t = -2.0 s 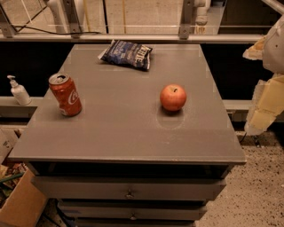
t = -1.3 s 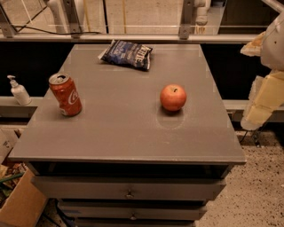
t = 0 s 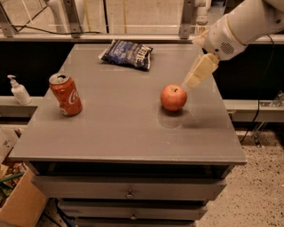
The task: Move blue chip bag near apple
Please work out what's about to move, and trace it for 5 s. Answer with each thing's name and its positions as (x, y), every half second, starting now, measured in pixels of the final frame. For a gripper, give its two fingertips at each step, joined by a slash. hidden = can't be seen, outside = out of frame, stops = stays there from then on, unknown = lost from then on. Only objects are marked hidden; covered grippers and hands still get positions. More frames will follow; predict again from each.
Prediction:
blue chip bag: (127, 55) (127, 55) (127, 55) (127, 55) (127, 55) (127, 55) (127, 55) (127, 55) (127, 55) (126, 54) (122, 52)
robot gripper: (185, 88)/(187, 80) (172, 77)/(175, 69) (164, 71)/(167, 64) (158, 69)/(161, 62) (152, 67)/(155, 59) (148, 69)/(151, 60) (143, 70)/(147, 60) (139, 70)/(144, 57) (134, 68)/(140, 55) (133, 65)/(138, 54) (136, 59)/(138, 55)

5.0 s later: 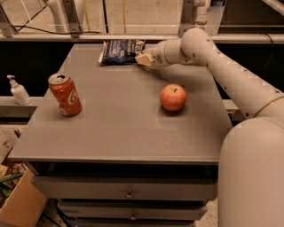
blue chip bag: (122, 52) (125, 53) (129, 54) (137, 51) (153, 53) (168, 58) (175, 62) (177, 66) (181, 69) (193, 71) (199, 74)
robot gripper: (136, 59)/(138, 55) (140, 54)/(141, 51) (144, 49)/(145, 46) (152, 43)/(153, 41) (170, 43)/(170, 41) (184, 47)/(184, 45) (191, 53)/(192, 50) (194, 58)/(194, 55) (199, 64)/(199, 61) (211, 71)/(211, 68) (215, 77)/(214, 74)

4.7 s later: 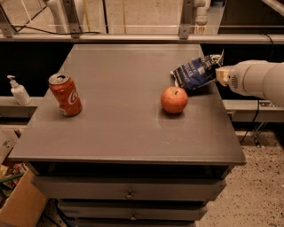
blue chip bag: (197, 72) (199, 75) (193, 77) (185, 79) (186, 81) (188, 82) stops
robot gripper: (215, 73)/(215, 70) (214, 79)/(214, 75) (206, 84)/(206, 80) (197, 87)/(198, 83) (197, 90)/(198, 83) (197, 92)/(199, 83) (197, 94)/(200, 86) (200, 93)/(202, 86) (208, 86)/(211, 81) (213, 81)/(216, 77) (212, 81)/(215, 77)

